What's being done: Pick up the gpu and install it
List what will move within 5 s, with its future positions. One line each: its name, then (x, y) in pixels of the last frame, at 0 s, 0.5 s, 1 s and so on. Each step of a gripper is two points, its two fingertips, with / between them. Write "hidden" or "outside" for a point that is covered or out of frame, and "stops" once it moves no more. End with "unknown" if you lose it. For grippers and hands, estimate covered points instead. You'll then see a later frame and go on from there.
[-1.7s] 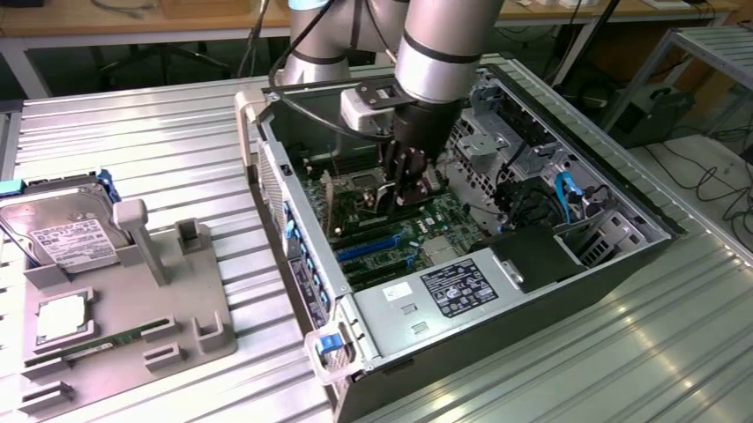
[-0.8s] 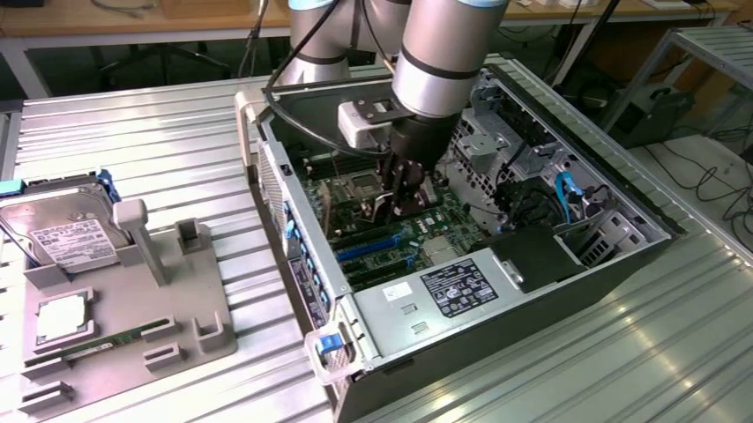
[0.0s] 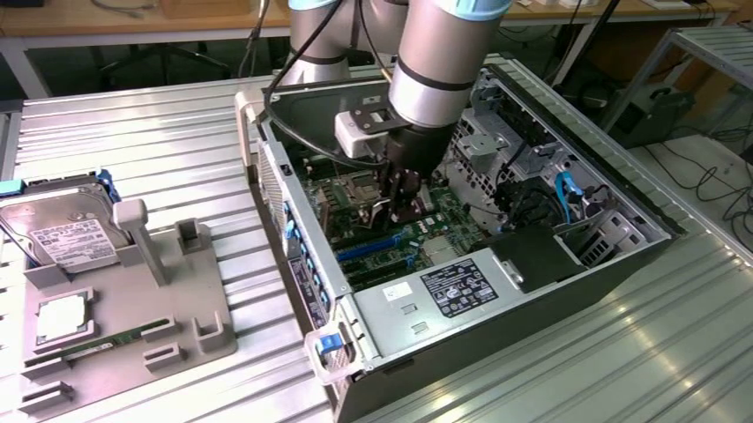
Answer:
gripper: (385, 214)/(391, 224) (383, 218)/(389, 228) (382, 218)/(388, 228) (382, 221)/(388, 231) (380, 222)/(385, 232) (378, 224)/(384, 234) (376, 226)/(382, 236) (375, 228)/(380, 238) (374, 230)/(380, 240) stops

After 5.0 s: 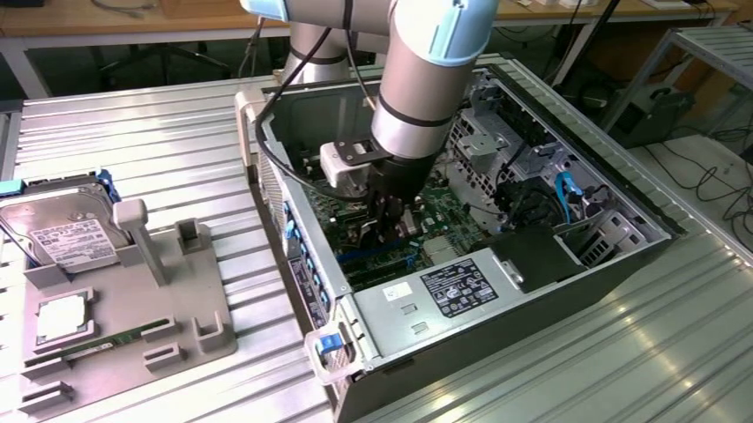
gripper: (372, 235)/(377, 245) (370, 237)/(376, 247) (370, 238)/(375, 248) (369, 241)/(374, 250) (368, 240)/(374, 251) (368, 237)/(376, 251) (371, 228)/(378, 242) (373, 217)/(381, 232) (376, 206)/(384, 221) (378, 205)/(384, 217) (380, 210)/(381, 211)

